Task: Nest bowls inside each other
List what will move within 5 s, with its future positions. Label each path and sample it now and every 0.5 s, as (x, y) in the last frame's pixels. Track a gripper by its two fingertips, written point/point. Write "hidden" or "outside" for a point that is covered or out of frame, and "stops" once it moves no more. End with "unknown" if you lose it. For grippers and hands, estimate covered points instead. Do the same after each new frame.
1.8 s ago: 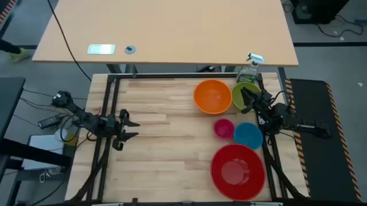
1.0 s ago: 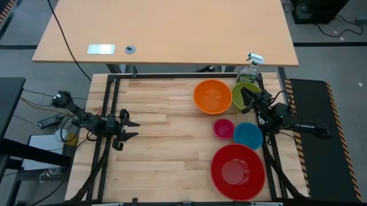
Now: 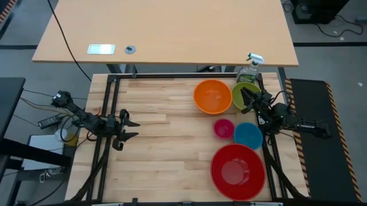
orange bowl: (213, 97) (213, 97) (213, 97) (213, 97) (213, 97) (213, 97) (213, 97) (213, 97) (212, 96) (207, 94) (203, 98)
robot's left gripper: (140, 126)/(138, 134) (140, 126)/(138, 134) (140, 126)/(138, 133) (138, 125)/(137, 133) (142, 117)/(142, 124) (147, 107)/(149, 117) (153, 105)/(155, 113) (154, 106)/(155, 114) (154, 105)/(155, 114) (154, 106)/(155, 115) (166, 113)/(167, 122)
robot's right gripper: (241, 89)/(243, 87) (241, 89)/(243, 87) (241, 89)/(243, 87) (244, 87)/(246, 85) (232, 90)/(233, 87) (226, 89)/(229, 87) (222, 83)/(227, 78) (222, 88)/(227, 84) (223, 88)/(224, 88) (217, 83)/(218, 83) (214, 87)/(214, 87)

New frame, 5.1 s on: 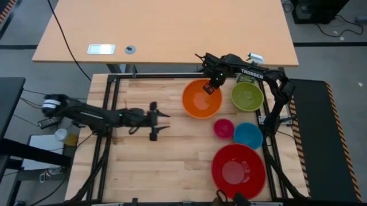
orange bowl: (202, 99) (202, 102) (208, 115) (214, 127) (221, 141) (232, 161) (236, 169) (237, 170) stops
robot's left gripper: (171, 117)/(171, 126) (189, 114)/(188, 122) (196, 122)/(193, 129) (203, 130)/(200, 137) (210, 153)/(206, 160) (222, 171)/(218, 177) (228, 178)/(223, 185) (224, 171)/(218, 179) (223, 175)/(217, 182) (226, 165)/(220, 173) (217, 147)/(213, 156)
robot's right gripper: (213, 88)/(214, 88) (212, 91)/(213, 91) (215, 101)/(215, 100) (224, 105)/(224, 105) (229, 124)/(229, 124) (241, 144)/(241, 144) (252, 156)/(253, 154) (253, 160)/(257, 155) (256, 162)/(260, 157) (247, 142)/(251, 137) (244, 121)/(249, 117)

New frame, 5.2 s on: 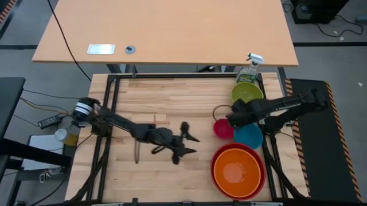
green bowl: (247, 97) (247, 97) (247, 97) (247, 96) (249, 97) (247, 101) (240, 111) (237, 133) (238, 143) (238, 153) (238, 163)
robot's left gripper: (200, 141)/(197, 150) (178, 131)/(176, 141) (177, 127)/(176, 137) stops
robot's right gripper: (241, 116)/(246, 112) (236, 107)/(241, 102) (237, 107)/(242, 101) (236, 108)/(239, 105) (237, 108)/(238, 107) (239, 111)/(240, 110) (231, 125)/(231, 125) (235, 152)/(235, 151) (237, 167)/(237, 166) (241, 181)/(241, 180) (235, 185)/(238, 181)

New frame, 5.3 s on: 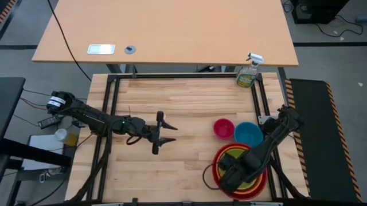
blue bowl: (248, 136) (248, 136) (248, 136) (248, 136) (248, 136) (248, 136) (248, 136) (248, 136) (246, 137) (240, 131) (231, 125)
small pink bowl: (224, 129) (224, 129) (224, 129) (224, 129) (224, 129) (224, 129) (224, 129) (224, 129) (222, 128) (216, 124) (212, 122)
robot's left gripper: (178, 129)/(176, 139) (177, 133)/(174, 142) (176, 134)/(173, 143) (175, 134)/(173, 144) (175, 132)/(173, 142) (181, 117)/(181, 127) (183, 105)/(184, 115) (183, 105)/(184, 115) (182, 103)/(183, 113) (184, 108)/(184, 117) (184, 108)/(184, 118)
robot's right gripper: (233, 183)/(239, 176) (222, 144)/(226, 138) (214, 133)/(219, 126) (213, 133)/(219, 125) (232, 126)/(237, 121) (245, 130)/(250, 124) (246, 123)/(250, 116) (248, 127)/(250, 121) (247, 127)/(247, 125) (243, 120)/(244, 119) (238, 112)/(239, 112)

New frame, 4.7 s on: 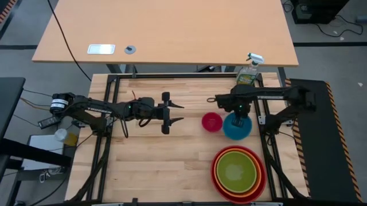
blue bowl: (237, 126) (230, 132) (235, 169) stops
small pink bowl: (212, 122) (212, 122) (212, 122) (212, 122) (212, 122) (213, 122) (214, 121) (215, 126) (221, 142) (232, 162) (235, 167)
robot's left gripper: (184, 108)/(184, 117) (184, 112)/(183, 122) (184, 114)/(183, 124) (184, 113)/(184, 124) (183, 114)/(183, 124) (182, 117)/(181, 127) stops
robot's right gripper: (244, 116)/(244, 115) (236, 123)/(236, 122) (243, 157)/(243, 156) (243, 162)/(245, 158) (236, 149)/(240, 141) (222, 121)/(227, 115) (218, 120)/(223, 115) (219, 120)/(220, 120) (220, 128)/(220, 127) (238, 154)/(238, 153) (239, 157)/(243, 151)

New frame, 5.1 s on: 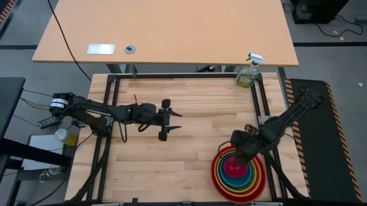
robot's left gripper: (182, 116)/(181, 126) (182, 113)/(182, 123) (178, 112)/(178, 121) (177, 111)/(177, 121) (178, 110)/(178, 120) (180, 114)/(179, 124) (179, 114)/(179, 124) (160, 105)/(161, 115) (147, 106)/(148, 114) (144, 111)/(144, 120) (144, 112)/(144, 121)
robot's right gripper: (237, 151)/(239, 145) (229, 130)/(230, 126) (234, 154)/(235, 150) (238, 158)/(239, 155) (237, 155)/(238, 152) (225, 141)/(226, 139) (228, 120)/(228, 119) (239, 114)/(239, 113) (242, 109)/(242, 108) (235, 108)/(235, 108) (235, 99)/(235, 99)

